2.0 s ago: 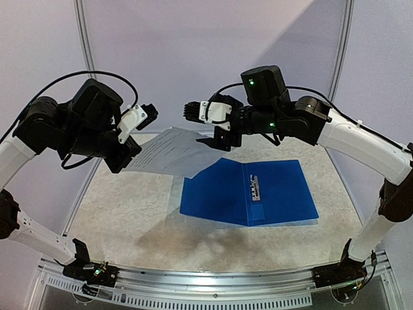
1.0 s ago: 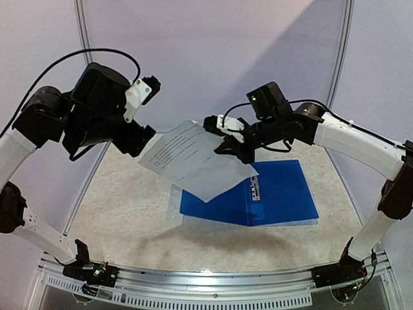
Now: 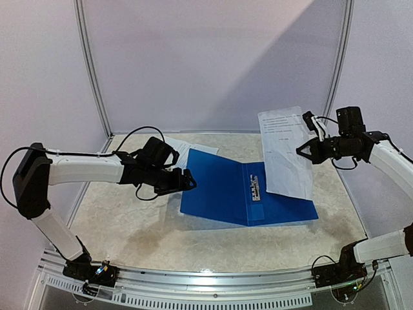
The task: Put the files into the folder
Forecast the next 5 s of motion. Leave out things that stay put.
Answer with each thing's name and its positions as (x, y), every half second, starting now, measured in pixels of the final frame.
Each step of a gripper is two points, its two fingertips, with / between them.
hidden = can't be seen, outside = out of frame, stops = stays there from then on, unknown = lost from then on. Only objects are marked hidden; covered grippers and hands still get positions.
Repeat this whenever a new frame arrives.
white sheet with a few printed lines: (286, 153) (290, 152) (286, 163) (272, 195) (270, 211) (264, 215) (260, 210) (256, 205) (258, 204) (259, 205) (255, 208)
blue folder with metal clip: (246, 191) (246, 190) (235, 197) (218, 207) (215, 208) stops
robot's left gripper: (176, 189)/(195, 185) (192, 194)/(199, 190) (187, 200)/(187, 200) (163, 216)/(163, 216) (160, 215)/(160, 215) (160, 216)/(160, 216) (160, 216)/(160, 216) stops
robot's right gripper: (297, 151)/(298, 151) (299, 151)/(300, 151) (301, 158)/(301, 158) (288, 183)/(288, 183) (284, 202)/(284, 202) (277, 206)/(277, 206) (272, 203)/(272, 203) (268, 200)/(268, 200) (273, 202)/(273, 203) (274, 199)/(274, 199) (269, 203)/(269, 203)

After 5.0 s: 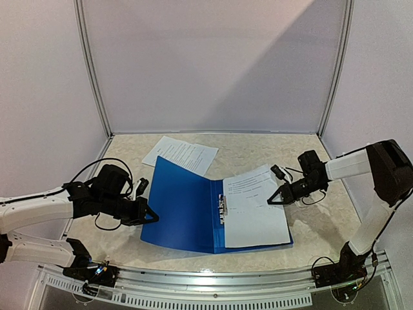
white sheet full of printed text: (181, 156) (181, 156) (181, 156) (181, 156) (181, 156) (181, 156) (181, 156) (181, 156) (184, 156) (195, 154) (201, 153)
robot's left gripper: (158, 219)/(158, 219) (158, 219)/(158, 219) (158, 219)/(158, 219) (158, 219)/(158, 219) (149, 221)/(163, 217) (119, 175)/(139, 170) (127, 167)/(140, 154) (141, 168)/(152, 155) (150, 166)/(159, 152) (164, 156)/(170, 144) (170, 152)/(177, 141)
robot's right gripper: (269, 202)/(269, 202) (267, 201)/(267, 201) (266, 203)/(267, 203) (267, 202)/(273, 202) (271, 200)/(282, 196) (275, 181)/(287, 175) (273, 181)/(283, 176) (265, 175)/(274, 171) (266, 179)/(275, 175) (267, 181)/(277, 177) (245, 154)/(255, 153)

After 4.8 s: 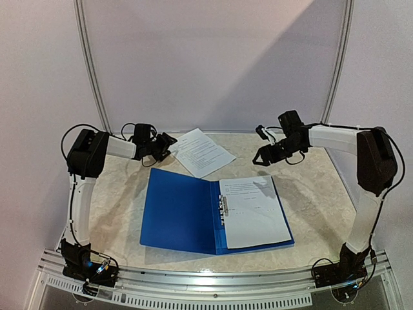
white sheet full of printed text: (201, 153) (201, 153) (201, 153) (202, 153) (206, 146) (229, 153) (258, 179) (258, 196) (254, 200) (252, 200) (253, 205)
robot's left gripper: (169, 152)/(176, 141) (170, 152)/(177, 142) (171, 153)/(178, 143) (172, 152)/(179, 143) (165, 154)/(174, 145) (146, 156)/(158, 148) (140, 152)/(153, 144) (138, 148)/(151, 139) (138, 149)/(151, 140) (138, 156)/(151, 147) (138, 155)/(151, 146)
robot's right gripper: (254, 162)/(264, 158) (239, 159)/(249, 161) (233, 152)/(240, 157) (227, 155)/(230, 158) (229, 155)/(229, 155) (253, 117)/(253, 117) (282, 173)/(282, 173) (285, 206)/(286, 206) (281, 212)/(285, 213) (278, 210)/(279, 210) (283, 216)/(284, 217)

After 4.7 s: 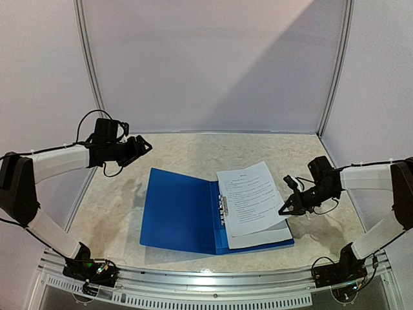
white sheet full of printed text: (252, 200) (254, 210) (254, 208) (254, 209) stops
robot's left gripper: (138, 156)/(151, 147) (138, 154)/(151, 146) (138, 154)/(151, 146) (138, 154)/(151, 146) (138, 156)/(151, 148) (138, 155)/(151, 148) (179, 135)/(195, 134) (206, 180)/(221, 180) (210, 191)/(224, 188) (213, 198)/(226, 195) (219, 196)/(230, 193)
robot's right gripper: (280, 212)/(280, 212) (283, 228)/(284, 228) (282, 225)/(282, 225) (282, 226)/(282, 226) (282, 226)/(283, 226) (280, 218)/(285, 219) (284, 214)/(293, 215) (274, 195)/(278, 195) (263, 207)/(263, 207) (263, 211)/(263, 211) (261, 211)/(261, 211)

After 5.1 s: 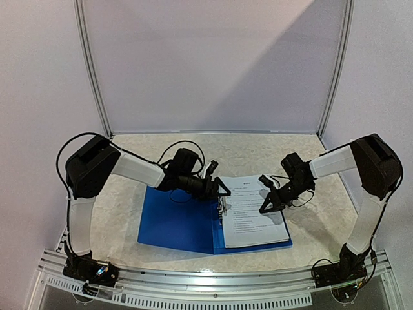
robot's left gripper: (219, 197)/(230, 193) (219, 193)/(229, 189) (217, 193)/(228, 189) (160, 153)/(179, 153) (131, 190)/(148, 189) (143, 200)/(152, 197) (148, 203)/(156, 201) (152, 207)/(159, 205) (152, 209)/(161, 207) (149, 207)/(161, 204) (138, 215)/(155, 213)
robot's right gripper: (261, 211)/(261, 211) (260, 212)/(260, 212) (255, 215)/(256, 215) (258, 200)/(260, 199) (266, 203)/(268, 201) (269, 206)/(272, 205) (263, 217)/(265, 216) (259, 218)/(261, 216) (257, 210)/(259, 207) (258, 197)/(261, 193) (260, 201)/(263, 197)

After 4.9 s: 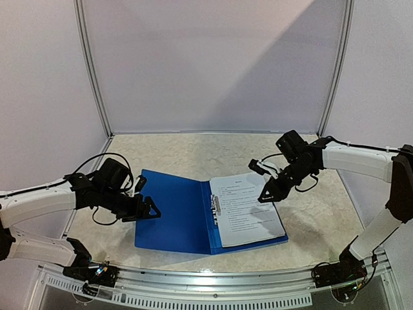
robot's left gripper: (145, 218)/(161, 215) (118, 186)/(137, 184) (176, 162)/(193, 160) (196, 187)/(211, 187) (205, 196)/(218, 195) (211, 197)/(222, 195) (213, 195)/(222, 194) (213, 198)/(221, 197) (216, 185)/(225, 184) (211, 139)/(224, 140) (199, 144)/(213, 146)
robot's right gripper: (260, 201)/(263, 196) (260, 204)/(263, 200) (259, 210)/(260, 209) (258, 213)/(259, 213) (258, 215)/(258, 215) (257, 215)/(258, 215) (257, 215)/(257, 215) (257, 215)/(258, 215) (258, 215)/(259, 214) (252, 181)/(254, 179) (257, 180)/(260, 173)

